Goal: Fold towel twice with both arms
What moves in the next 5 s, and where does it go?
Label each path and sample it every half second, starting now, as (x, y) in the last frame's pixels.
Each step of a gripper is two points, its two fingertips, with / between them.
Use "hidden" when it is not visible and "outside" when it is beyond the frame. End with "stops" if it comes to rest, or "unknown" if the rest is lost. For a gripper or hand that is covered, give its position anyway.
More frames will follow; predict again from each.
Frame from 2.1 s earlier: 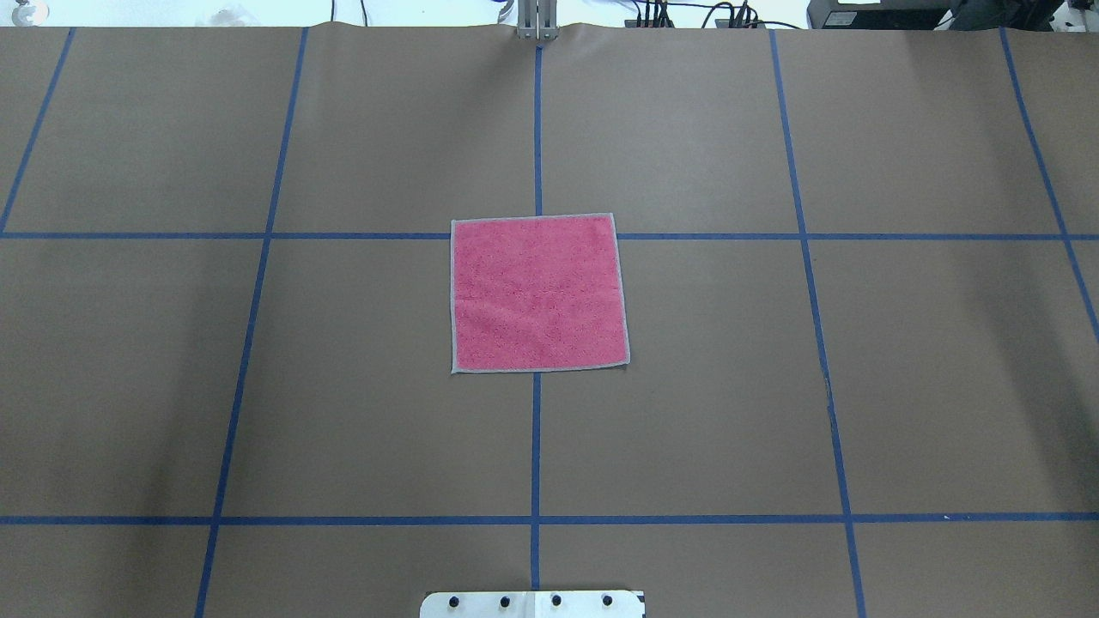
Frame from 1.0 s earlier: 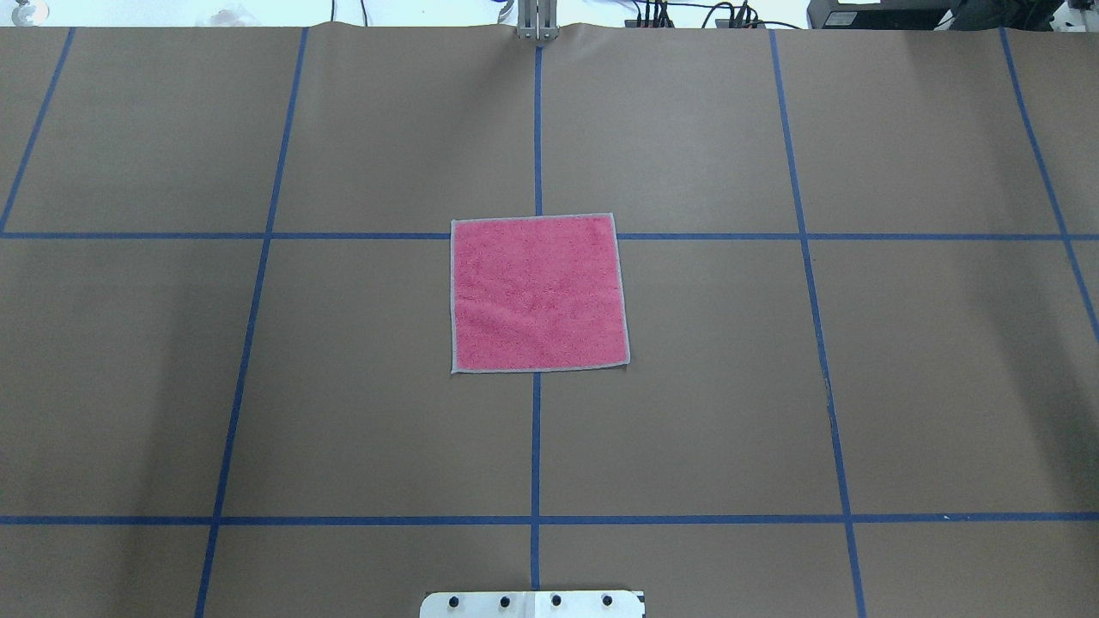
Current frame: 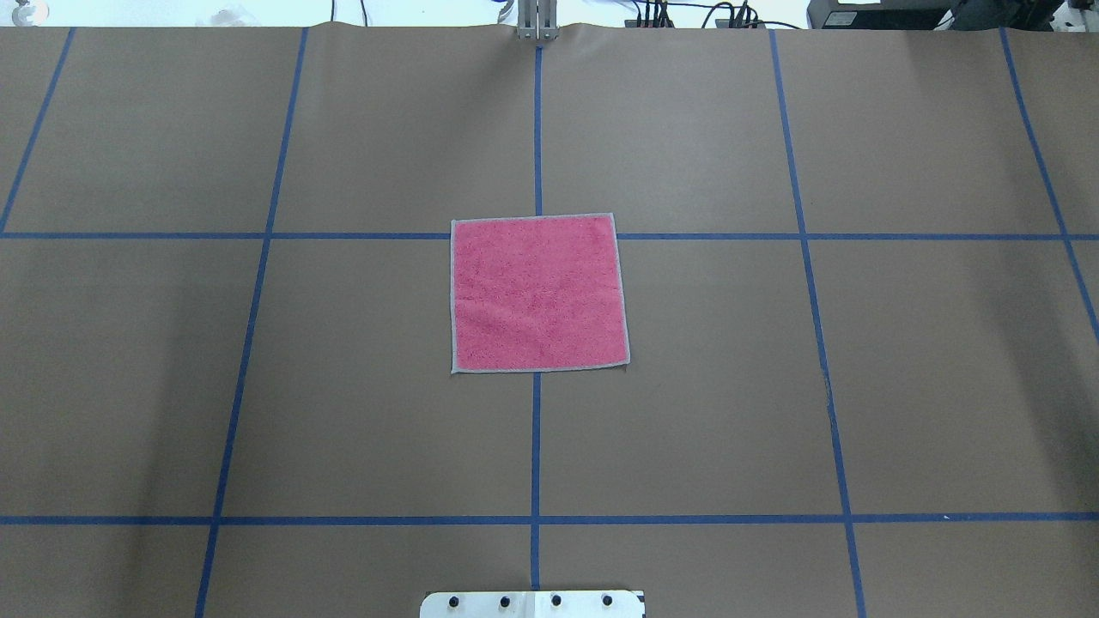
robot's left gripper: outside outside outside outside outside outside outside/(4, 243) (172, 247)/(239, 226) (262, 271)/(326, 239) (303, 287)/(366, 252) (306, 289)/(368, 255)
robot's right gripper: outside outside outside outside outside outside (993, 254)/(1053, 264) (809, 249)/(868, 278) (665, 311)/(716, 349) (619, 336)/(660, 376) (611, 333)/(647, 370)

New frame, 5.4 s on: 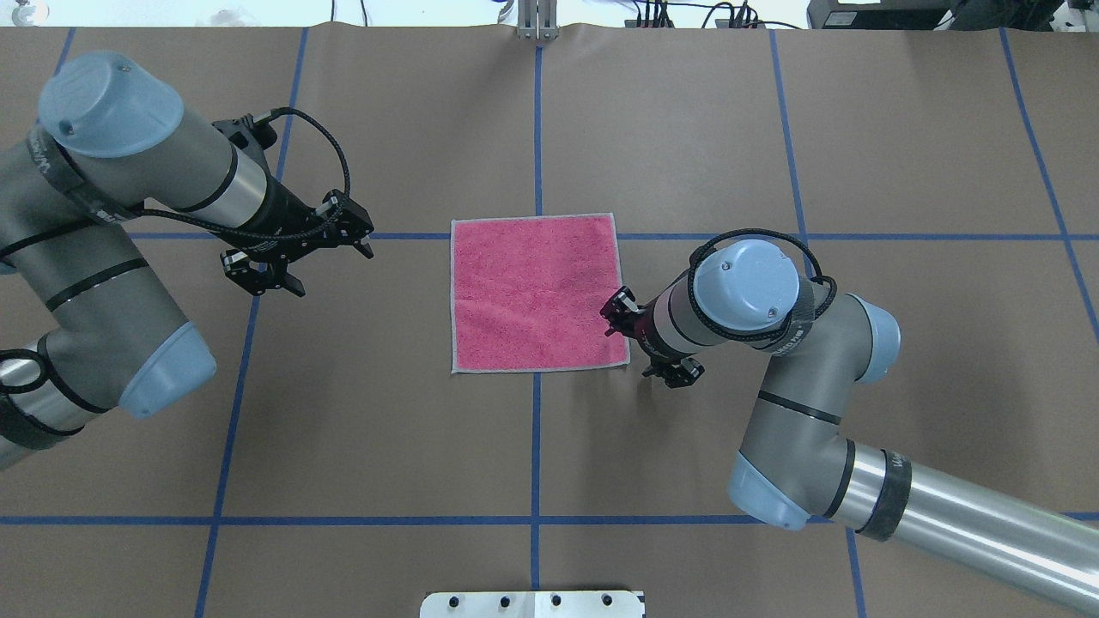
robot's left gripper: (305, 290)/(368, 255) (306, 290)/(368, 255) (305, 291)/(367, 256) (305, 291)/(367, 257) (306, 292)/(368, 258) (318, 301)/(380, 266) (372, 334)/(432, 299) (404, 373)/(460, 343) (434, 382)/(482, 358) (440, 387)/(480, 367) (448, 389)/(477, 375)
robot's right gripper: (612, 335)/(647, 371) (615, 342)/(640, 368) (615, 344)/(637, 366) (616, 346)/(632, 363) (625, 357)/(626, 357) (626, 355)/(627, 355) (634, 357)/(634, 358) (638, 365)/(639, 366) stops

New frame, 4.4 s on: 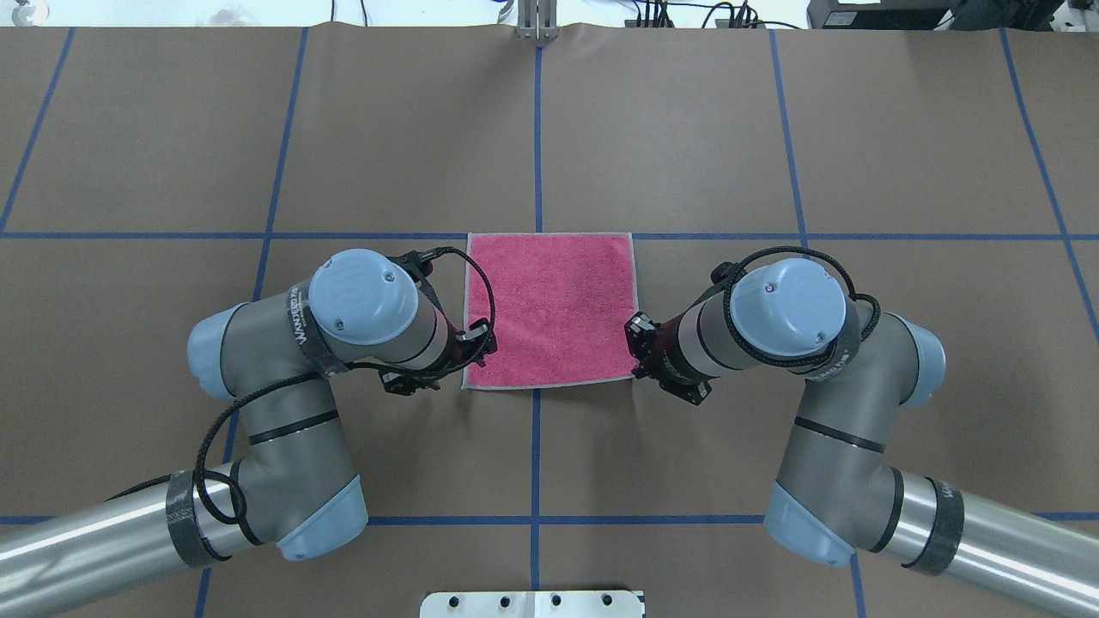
pink and grey towel: (551, 311) (551, 311) (551, 311) (551, 311) (552, 312) (555, 314) (560, 318) (560, 299) (560, 290) (557, 276) (555, 271)
robot's left gripper: (439, 385)/(480, 365) (447, 389)/(478, 374) (449, 390)/(477, 377) (452, 391)/(479, 378) (468, 384)/(470, 383) (475, 383)/(475, 383) (482, 376)/(482, 376) (480, 327)/(480, 327) (477, 273)/(477, 273) (475, 247)/(475, 247) (471, 243)/(471, 243)
robot's right gripper: (639, 371)/(639, 371) (640, 371)/(640, 371) (640, 371)/(640, 371) (640, 370)/(640, 371) (640, 370)/(640, 371) (643, 371)/(643, 371) (648, 374)/(648, 374) (653, 348)/(654, 348) (644, 288)/(644, 288) (632, 251)/(632, 252) (630, 242)/(630, 242)

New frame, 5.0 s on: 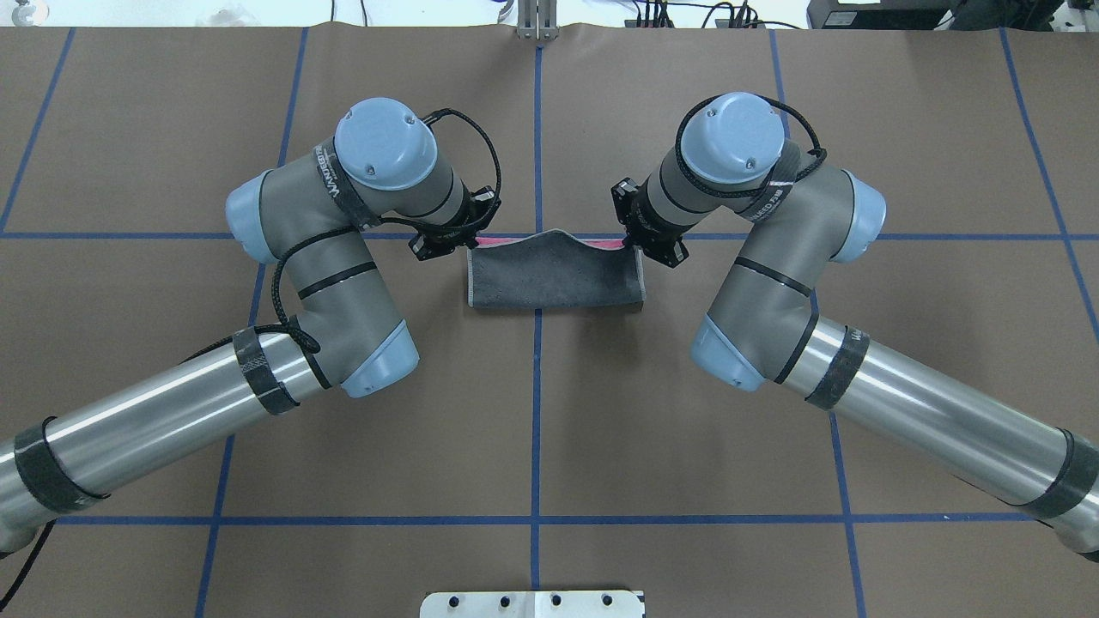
pink and grey towel: (555, 271) (554, 269) (553, 266) (553, 266) (553, 266) (553, 266) (553, 266) (553, 266) (552, 267) (553, 272) (558, 308)
robot's left gripper: (471, 243)/(471, 243) (470, 241)/(470, 241) (446, 245)/(485, 217) (438, 237)/(488, 200) (437, 236)/(487, 199) (437, 236)/(487, 198) (437, 235)/(487, 198) (436, 236)/(486, 199) (435, 236)/(485, 199) (441, 235)/(492, 197) (445, 236)/(497, 197)
robot's right gripper: (630, 242)/(630, 242) (627, 233)/(637, 246) (614, 207)/(652, 254) (617, 232)/(655, 280) (614, 268)/(650, 310) (618, 279)/(649, 316) (625, 278)/(650, 311) (634, 280)/(647, 299) (638, 288)/(639, 289) (644, 296)/(645, 296) (623, 352)/(624, 353)

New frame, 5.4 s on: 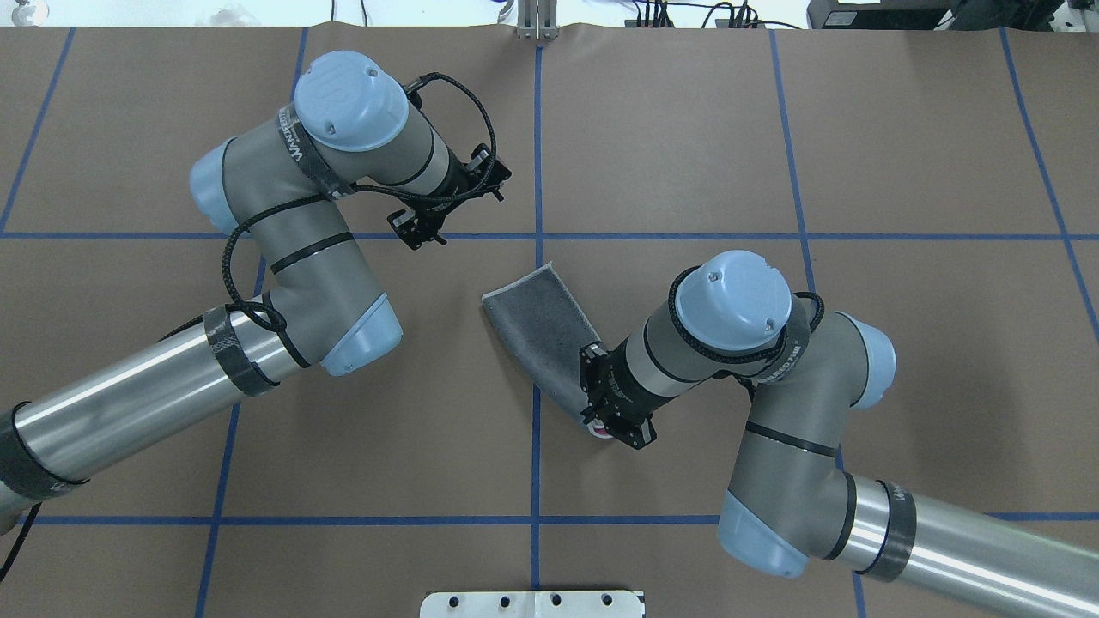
pink and grey towel: (555, 348) (553, 389) stops
robot's left gripper: (444, 238)/(496, 198) (444, 239)/(496, 199) (446, 239)/(497, 200) (446, 245)/(499, 205) (438, 267)/(492, 227) (447, 293)/(502, 256) (463, 327)/(513, 297) (467, 327)/(507, 308) (472, 326)/(504, 312) (479, 324)/(504, 313) (487, 321)/(505, 313)
robot's right gripper: (588, 416)/(588, 417) (561, 463)/(564, 468) (548, 425)/(579, 479) (606, 316)/(648, 373) (675, 260)/(723, 308) (720, 250)/(772, 290) (740, 247)/(793, 284) (745, 245)/(799, 282) stops

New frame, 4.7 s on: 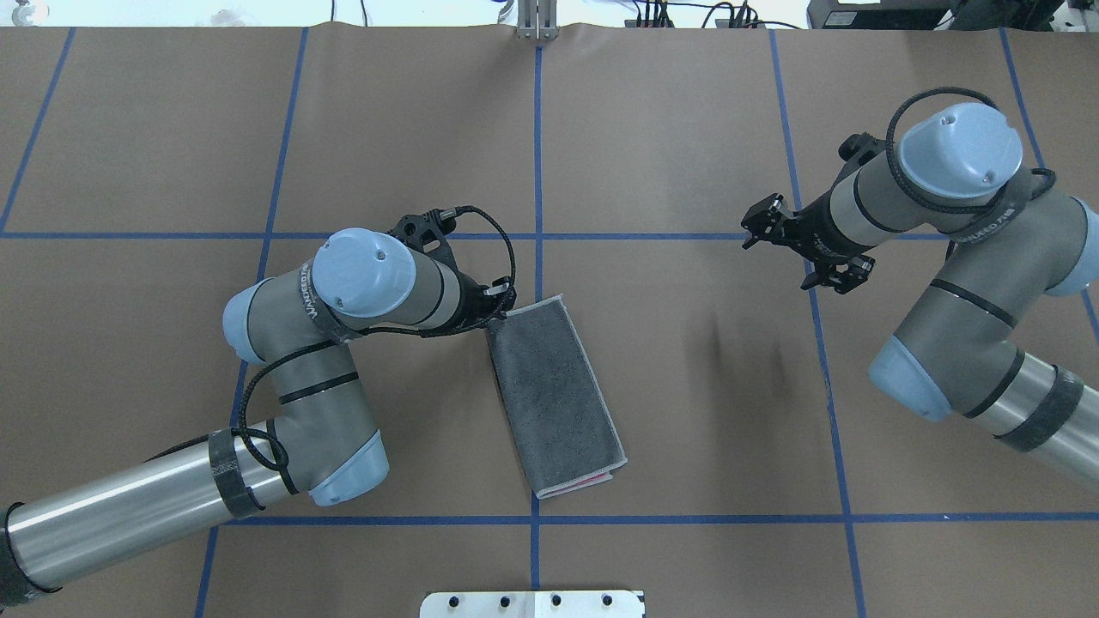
pink and grey towel: (553, 397) (553, 397) (554, 397) (553, 380) (548, 354) (546, 323) stops
robot's left gripper: (483, 322)/(504, 313) (487, 321)/(505, 313) (495, 316)/(495, 316) (511, 292)/(512, 292) (526, 256)/(527, 256) (520, 226)/(527, 222) (487, 242)/(532, 219) (419, 312)/(476, 278) (425, 369)/(478, 330) (461, 412)/(511, 379) (469, 410)/(512, 383)
robot's right gripper: (748, 246)/(802, 283) (749, 245)/(803, 282) (750, 244)/(803, 281) (752, 242)/(806, 279) (755, 242)/(808, 279) (753, 241)/(807, 279) (752, 239)/(806, 277) (763, 231)/(817, 269) (779, 226)/(834, 264) stops

